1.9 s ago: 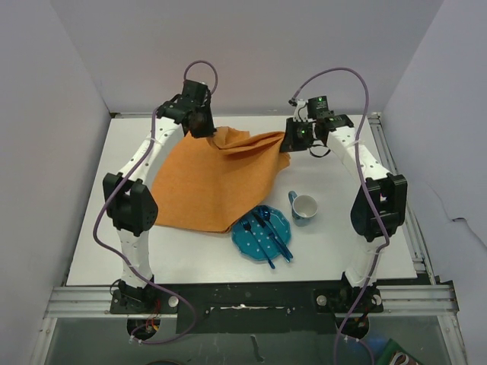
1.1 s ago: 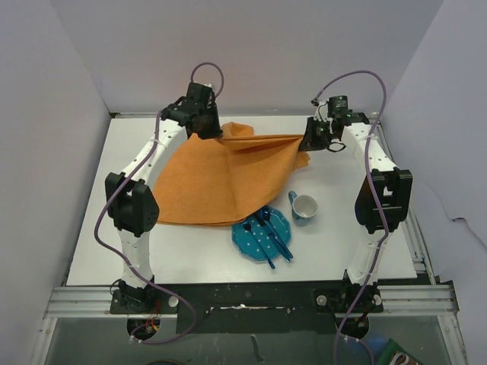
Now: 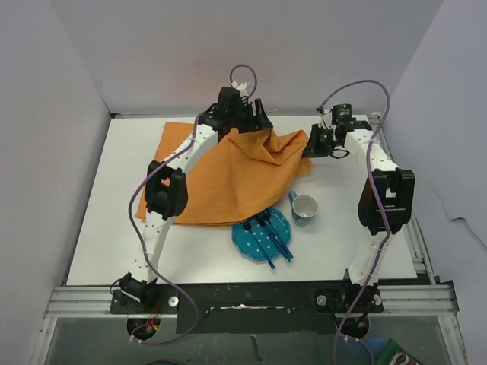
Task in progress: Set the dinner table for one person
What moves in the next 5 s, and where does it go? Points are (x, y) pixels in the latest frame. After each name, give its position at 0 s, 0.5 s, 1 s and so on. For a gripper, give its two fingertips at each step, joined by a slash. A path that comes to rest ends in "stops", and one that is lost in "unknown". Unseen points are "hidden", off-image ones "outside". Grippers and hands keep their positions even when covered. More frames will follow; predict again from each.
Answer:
orange cloth placemat: (219, 174) (223, 175) (228, 176) (228, 176) (228, 176) (228, 176) (228, 176) (228, 176) (228, 176) (231, 174) (236, 170)
robot's left gripper: (258, 128)/(272, 126) (228, 118)/(246, 118) (188, 134)/(208, 131) (183, 145)/(203, 141) (182, 156)/(202, 152) (179, 163)/(199, 160) (180, 164)/(200, 160) (181, 164)/(200, 160) (181, 164)/(201, 160) (182, 166)/(202, 162) (184, 168)/(197, 165)
robot's right gripper: (304, 156)/(305, 156) (307, 163)/(309, 163) (313, 156)/(328, 159) (278, 155)/(292, 155) (264, 174)/(276, 173) (244, 185)/(256, 183) (245, 180)/(257, 179) (256, 171)/(268, 170) (262, 171)/(264, 171) (272, 141)/(274, 141) (307, 146)/(309, 146)

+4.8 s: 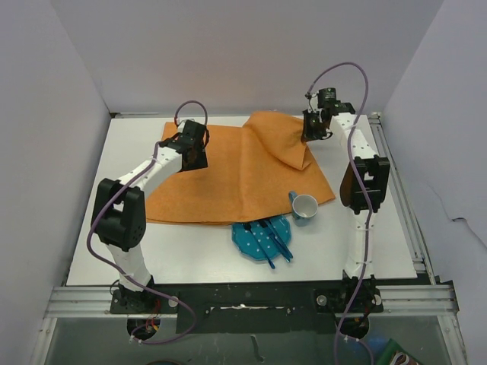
robot's left gripper: (185, 168)/(199, 166) (178, 169)/(193, 166) (180, 156)/(194, 152) (188, 158)/(190, 157) (184, 157)/(186, 156) (169, 152)/(171, 151) (169, 153)/(170, 152) (163, 162)/(164, 162) (179, 154)/(181, 154) (187, 159)/(192, 157) (205, 175)/(211, 174)
robot's right gripper: (301, 140)/(303, 140) (315, 141)/(320, 141) (314, 131)/(321, 131) (285, 157)/(286, 157) (296, 169)/(297, 169) (314, 158)/(315, 159) (317, 169)/(318, 170) (324, 180)/(326, 180) (325, 185)/(334, 188) (305, 186)/(329, 189) (297, 211)/(322, 211)

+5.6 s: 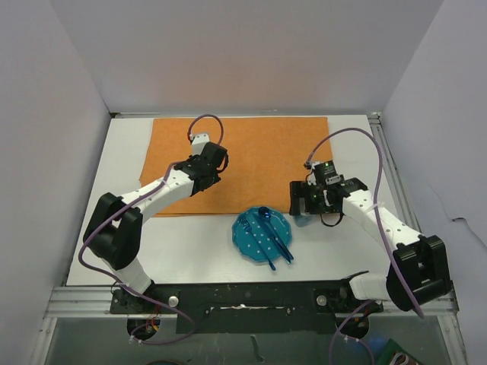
blue mug: (305, 210) (303, 211) (304, 210) (310, 193) (312, 153) (312, 140) (310, 137) (307, 135) (304, 135) (293, 134) (286, 136)
robot's left gripper: (204, 176)/(210, 175) (203, 179)/(209, 178) (203, 179)/(209, 178) (205, 182)/(211, 181) (206, 186)/(211, 186) (206, 188)/(211, 187) stops
robot's right gripper: (290, 213)/(316, 212) (287, 217)/(313, 214) (291, 217)/(315, 214) (295, 203)/(320, 200) (299, 159)/(323, 157) (298, 136)/(319, 135) (295, 139)/(315, 138) (295, 139)/(316, 138) (292, 144)/(314, 143) (283, 126)/(307, 122) (282, 137)/(307, 132)

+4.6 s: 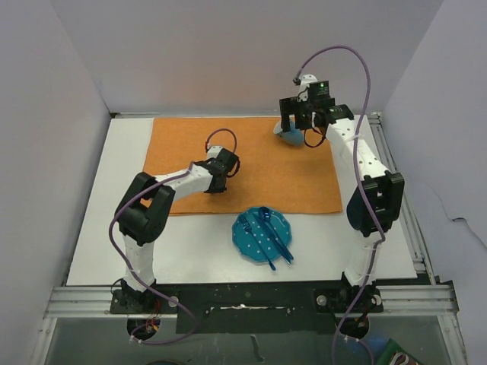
blue mug: (289, 133) (285, 137) (282, 140) (282, 140) (282, 139) (279, 133) (280, 132) (273, 130) (273, 131) (276, 134) (278, 136)
robot's left gripper: (209, 189)/(213, 189) (209, 189)/(213, 189) (209, 189)/(213, 189) (210, 189)/(214, 189) (209, 189)/(213, 189) (209, 189)/(213, 189) (209, 189)/(213, 189) (209, 191)/(212, 191) (209, 192)/(213, 192) (216, 191)/(222, 191) (221, 188)/(226, 188)
robot's right gripper: (283, 126)/(308, 121) (281, 142)/(305, 137) (277, 144)/(299, 138) (274, 146)/(293, 135) (278, 149)/(294, 136) (279, 143)/(291, 134) (281, 150)/(295, 144) (286, 166)/(288, 166) (280, 161)/(290, 158) (269, 129)/(289, 118) (270, 144)/(284, 134)

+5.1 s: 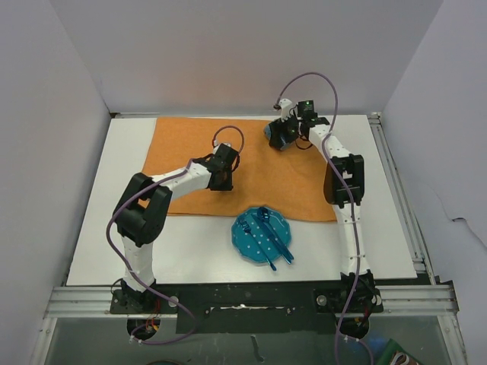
blue mug: (278, 136) (281, 141) (290, 151) (292, 169) (290, 172) (291, 171) (291, 171) (288, 170) stops
robot's right gripper: (270, 143)/(283, 135) (273, 149)/(287, 141) (280, 158)/(297, 151) (279, 175)/(298, 170) (275, 178)/(298, 173) (283, 161)/(309, 158) (303, 174)/(324, 173) (303, 183)/(318, 182) (302, 176)/(318, 175) (304, 160)/(319, 159) (299, 168)/(314, 167)

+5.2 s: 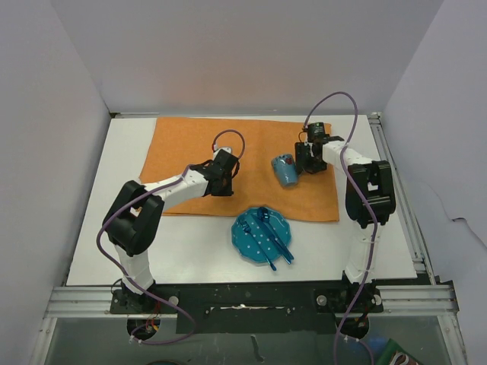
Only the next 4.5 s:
blue mug: (285, 170) (283, 174) (282, 182) (283, 170) (284, 166) (284, 167) (284, 167) (284, 165) (282, 166) (281, 177)
robot's left gripper: (223, 192)/(227, 192) (223, 192)/(227, 193) (224, 193)/(228, 193) (225, 193)/(229, 194) (225, 195)/(229, 195) (225, 195)/(229, 195) (225, 195)/(230, 195) (225, 195)/(230, 195) (226, 196)/(229, 196) (233, 196)/(234, 196)
robot's right gripper: (298, 171)/(312, 171) (295, 177)/(297, 177) (293, 177)/(295, 177) (296, 155)/(298, 155) (296, 157)/(299, 157) (287, 157)/(302, 154) (293, 158)/(295, 158) (295, 158)/(297, 157) (294, 157)/(297, 157) (291, 166)/(293, 165)

